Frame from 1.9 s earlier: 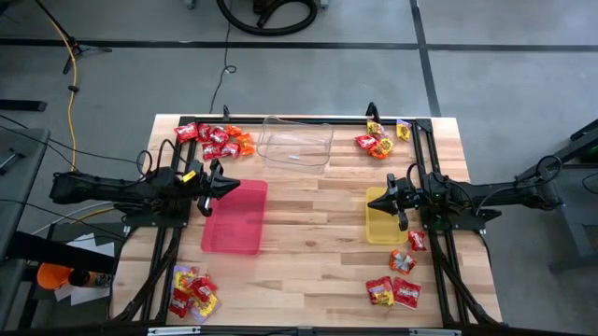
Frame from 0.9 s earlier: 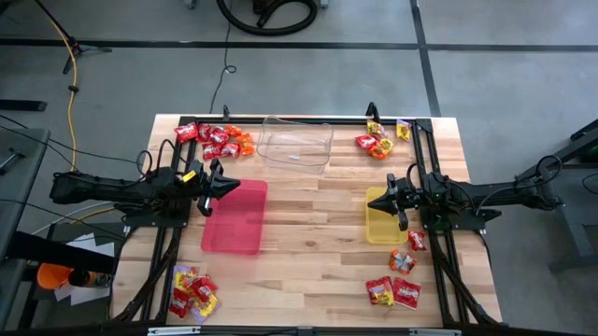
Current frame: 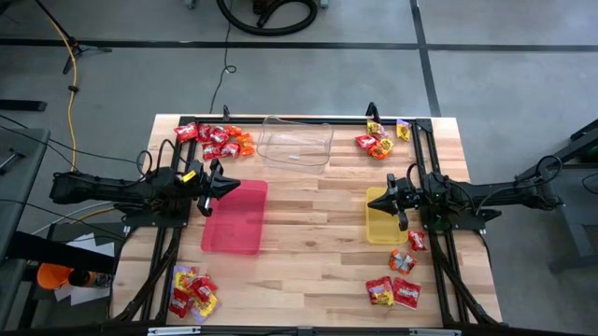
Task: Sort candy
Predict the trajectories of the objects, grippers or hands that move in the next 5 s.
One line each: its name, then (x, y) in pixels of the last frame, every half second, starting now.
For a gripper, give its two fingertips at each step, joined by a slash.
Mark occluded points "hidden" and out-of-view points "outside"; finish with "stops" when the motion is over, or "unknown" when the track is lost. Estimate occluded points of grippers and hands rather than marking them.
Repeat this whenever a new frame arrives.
red candy packet: (230, 149) (230, 149) (230, 149) (230, 149) (230, 149) (230, 149) (230, 149) (230, 149) (232, 148) (233, 134) (233, 160)
robot's left gripper: (240, 184)/(240, 184) (240, 184)/(240, 184) (240, 184)/(240, 184) (238, 179)/(238, 179) (214, 132)/(214, 132) (237, 134)/(239, 134) (223, 138)/(230, 140) (225, 145)/(229, 151) (224, 147)/(228, 154) (230, 140)/(230, 140) (232, 190)/(232, 190)

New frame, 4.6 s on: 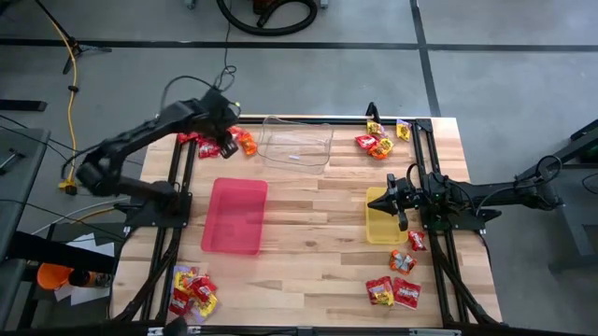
red candy packet: (233, 132) (233, 164) (233, 196) (234, 229) stops
red candy packet: (365, 142) (365, 142) (365, 142) (365, 142) (365, 142) (365, 142) (365, 142) (365, 142) (365, 142) (365, 144) (360, 120)
robot's left gripper: (232, 139)/(232, 139) (232, 197)/(232, 197) (230, 215)/(230, 216) (230, 207)/(231, 218) (277, 175)/(277, 185) (272, 152)/(274, 159) (250, 133)/(253, 141) (245, 147)/(249, 154) (247, 146)/(252, 153) (247, 145)/(252, 151) (242, 135)/(245, 143)
robot's right gripper: (367, 206)/(367, 206) (367, 206)/(367, 206) (367, 206)/(367, 206) (367, 206)/(367, 206) (367, 204)/(367, 204) (392, 154)/(392, 154) (372, 135)/(372, 135) (374, 139)/(383, 140) (359, 143)/(369, 146) (362, 146)/(368, 148) (360, 127)/(360, 127)

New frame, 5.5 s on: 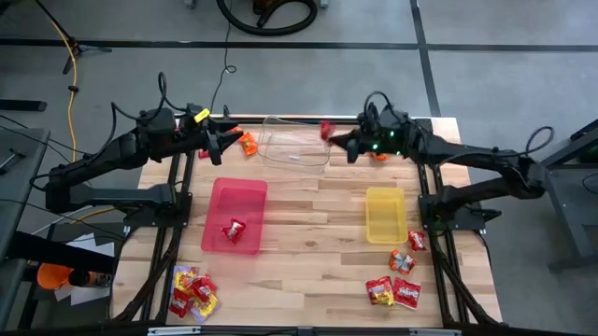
red candy packet: (327, 131) (276, 186) (249, 216) stops
red candy packet: (201, 288) (201, 288) (201, 288) (201, 288) (201, 288) (201, 288) hidden hidden hidden hidden (235, 221)
robot's left gripper: (238, 124)/(243, 132) (238, 124)/(243, 131) (240, 129)/(244, 136) (242, 132)/(245, 140) (246, 151)/(246, 159) (244, 260)/(243, 269) (215, 301)/(216, 313) (200, 278)/(204, 290) (201, 277)/(206, 287) (205, 282)/(206, 282) (232, 241)/(232, 241)
robot's right gripper: (326, 142)/(326, 142) (278, 193)/(278, 193) (254, 220)/(254, 220) (253, 213)/(255, 203) (298, 217)/(299, 203) (344, 211)/(348, 200) (341, 204)/(346, 194) stops

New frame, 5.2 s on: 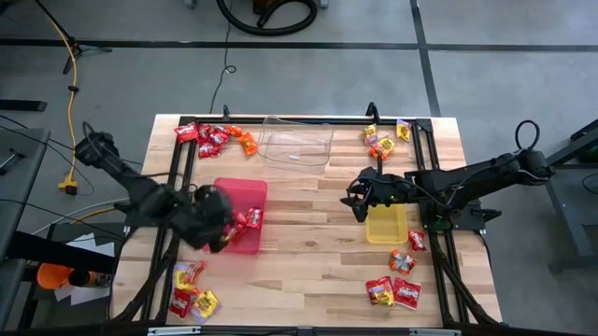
red candy packet: (235, 221) (240, 214) (241, 210) stops
red candy packet: (406, 293) (406, 293) (406, 293) (406, 293) (405, 293) (397, 280) (341, 238) (276, 216) (253, 215) (250, 209) (249, 197)
robot's left gripper: (235, 215)/(235, 215) (238, 202)/(241, 210) (250, 188)/(255, 197) (253, 185)/(257, 194) (253, 185)/(257, 194) (247, 182)/(250, 192) (241, 166)/(244, 175) (239, 160)/(244, 169) (242, 157)/(246, 167) stops
robot's right gripper: (340, 200)/(346, 191) (337, 199)/(342, 190) (360, 243)/(364, 234) (403, 301)/(408, 288) (404, 300)/(408, 286) (411, 290)/(411, 288) (331, 218)/(331, 217) (271, 213)/(271, 212) (243, 220)/(243, 219) (243, 223)/(246, 210) (252, 221)/(254, 208)

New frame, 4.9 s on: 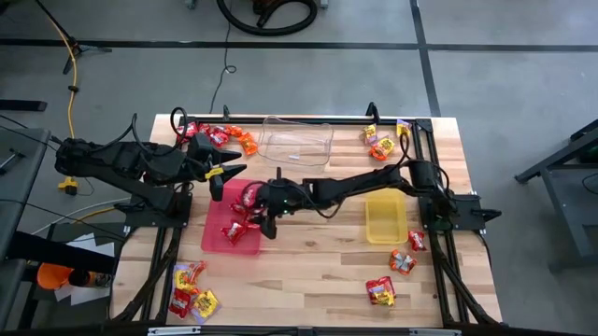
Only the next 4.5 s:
robot's left gripper: (242, 155)/(246, 165) (242, 158)/(247, 167) (227, 139)/(236, 144) (215, 136)/(224, 140) (213, 134)/(222, 137) (214, 137)/(223, 140) (220, 137)/(220, 137) (215, 132)/(215, 132) (214, 139)/(221, 141) (214, 142)/(223, 144)
robot's right gripper: (248, 221)/(251, 209) (298, 203)/(301, 189) (331, 196)/(338, 187) (330, 195)/(336, 187) (329, 194)/(336, 186) (329, 190)/(336, 182) stops

